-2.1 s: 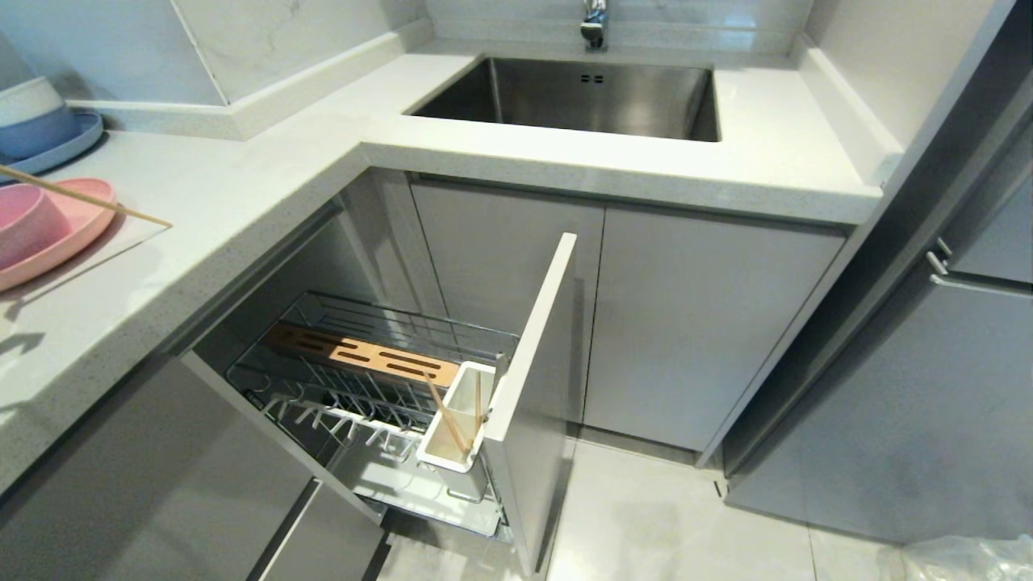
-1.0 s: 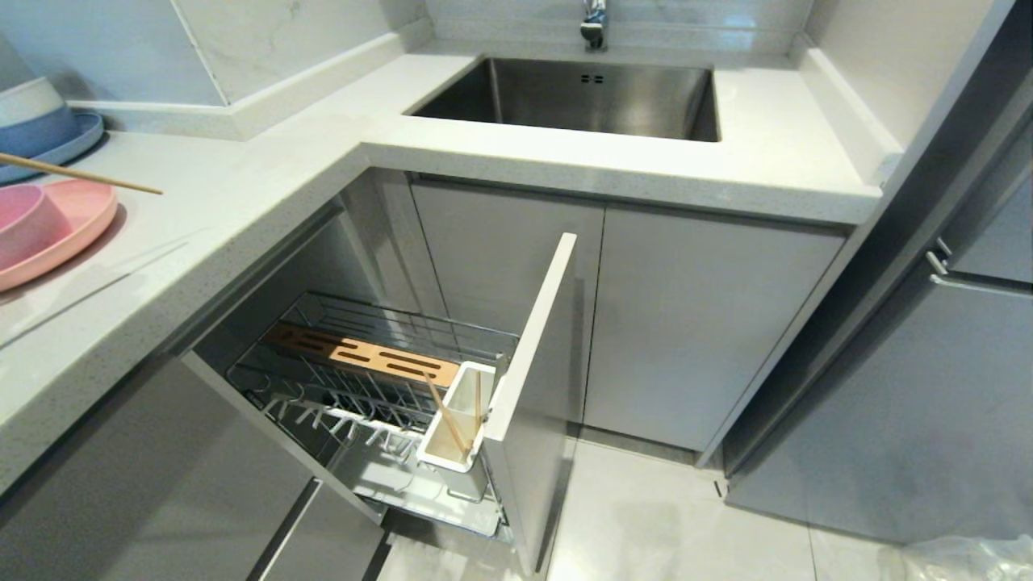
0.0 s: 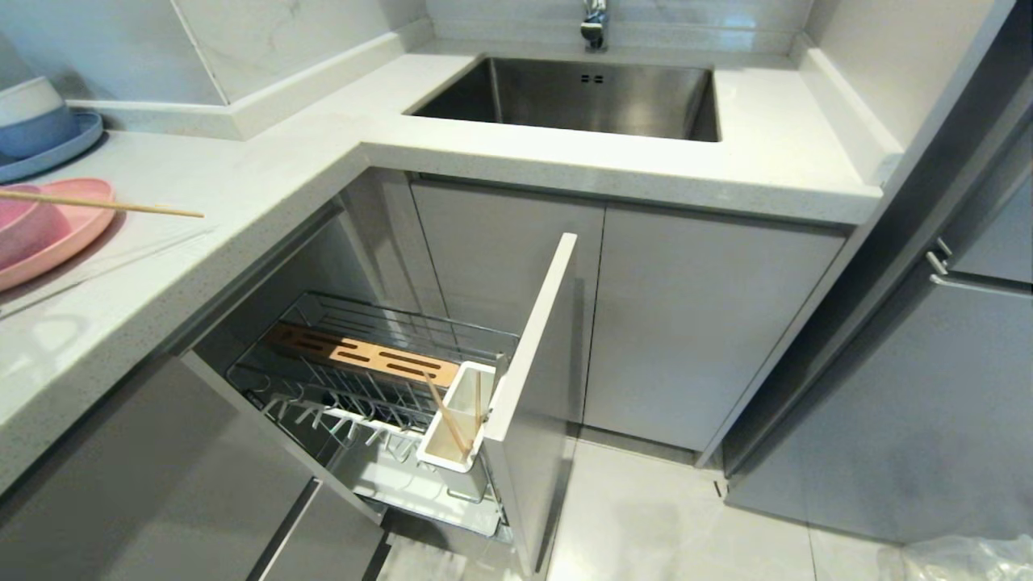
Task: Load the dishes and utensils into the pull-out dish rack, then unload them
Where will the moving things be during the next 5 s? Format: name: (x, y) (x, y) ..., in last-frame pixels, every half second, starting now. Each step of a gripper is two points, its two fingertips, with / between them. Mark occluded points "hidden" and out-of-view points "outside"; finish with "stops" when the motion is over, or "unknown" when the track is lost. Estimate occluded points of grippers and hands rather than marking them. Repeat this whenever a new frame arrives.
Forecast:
wooden chopstick: (87, 203) (74, 219) (73, 232) (73, 243) (77, 280) (70, 362) (264, 466) hidden hidden hidden hidden

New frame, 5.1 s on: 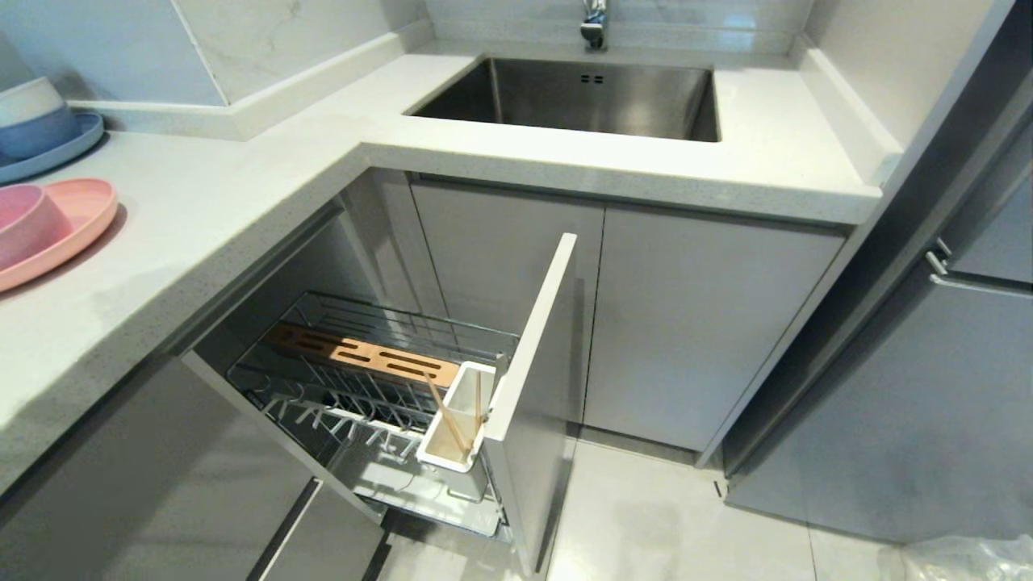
pull-out dish rack with grey front: (426, 400) (426, 400) (426, 400) (422, 399) (402, 394) (372, 386) (343, 378) (326, 371) (318, 366) (309, 360) (307, 358)
robot's left gripper: outside (329, 137)/(330, 135) (543, 285)/(544, 284) (553, 352)/(554, 352) (511, 342)/(512, 342) (454, 319)/(456, 319) (380, 297)/(382, 297) (326, 285)/(327, 285) (330, 263)/(331, 263) (154, 157)/(157, 157) outside

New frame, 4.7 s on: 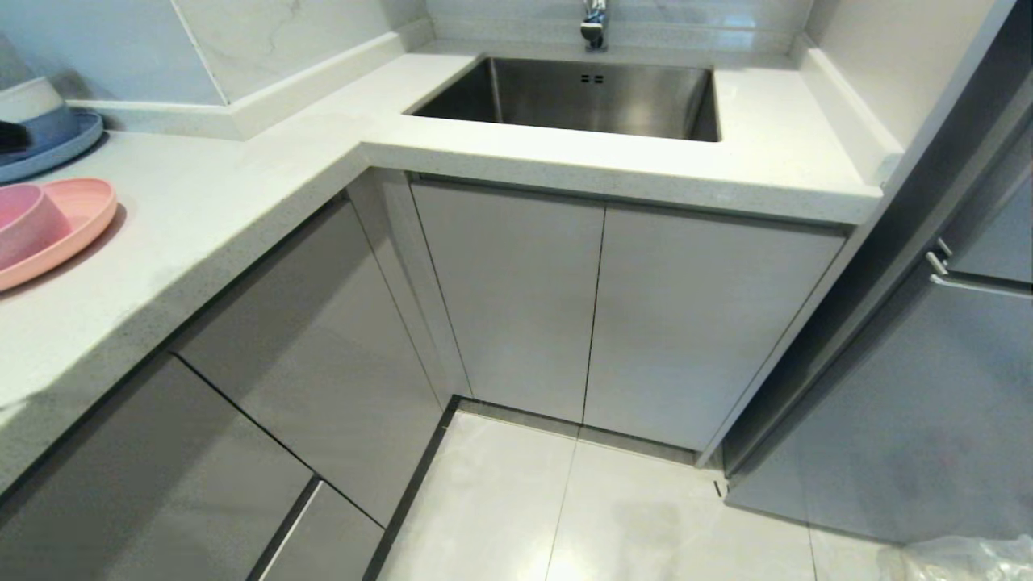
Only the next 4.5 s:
pull-out dish rack with grey front: (307, 358) (307, 358) (307, 358) (307, 358) (309, 360) (325, 371) (348, 391) (366, 412) (379, 435) (386, 455)
robot's left gripper: (15, 133)/(17, 133) outside outside outside stops

